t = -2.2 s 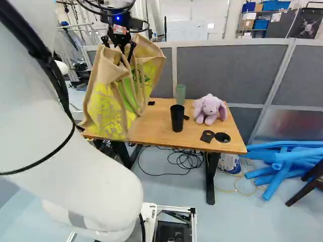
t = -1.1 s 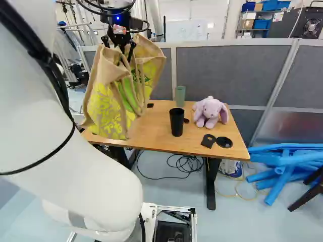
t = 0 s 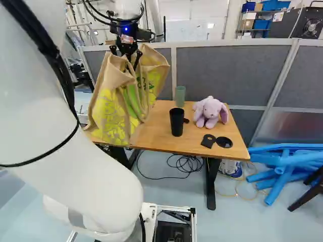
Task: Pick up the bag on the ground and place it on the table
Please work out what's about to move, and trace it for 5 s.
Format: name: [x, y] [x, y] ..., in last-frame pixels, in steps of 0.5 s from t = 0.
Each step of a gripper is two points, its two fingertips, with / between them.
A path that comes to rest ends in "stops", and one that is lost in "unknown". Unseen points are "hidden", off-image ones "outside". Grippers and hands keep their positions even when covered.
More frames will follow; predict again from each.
yellow-green burlap tote bag: [126, 97] [133, 104] [142, 107] [151, 106] [154, 106] [146, 111] stops
black gripper with orange fingertips: [128, 75]/[133, 75] [135, 82]/[140, 82] [143, 88]/[148, 88] [150, 92]/[155, 92] [153, 94]/[157, 94] [145, 97]/[160, 99] [138, 93]/[166, 95] [138, 90]/[164, 92] [137, 85]/[164, 86] [136, 79]/[163, 81] [135, 76]/[163, 78]

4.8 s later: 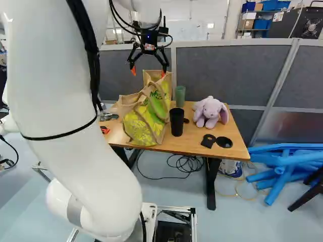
yellow-green burlap tote bag: [146, 111] [146, 110] [149, 106] [153, 100] [155, 97] [157, 94] [158, 92] stops
black gripper with orange fingertips: [135, 76]/[163, 78] [135, 76]/[163, 78] [135, 76]/[163, 78] [135, 76]/[163, 78] [135, 76]/[163, 78] [135, 76]/[163, 78] [135, 76]/[163, 78] [135, 77]/[163, 79] [137, 80]/[164, 81] [139, 84]/[166, 85] [141, 88]/[167, 89]

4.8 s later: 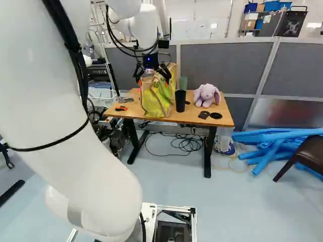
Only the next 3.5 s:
black gripper with orange fingertips: [141, 86]/[167, 87] [142, 90]/[168, 91] [144, 94]/[169, 95] [144, 98]/[170, 100] [142, 104]/[168, 107] [139, 109]/[166, 111] [137, 112]/[165, 114] [136, 114]/[164, 116]

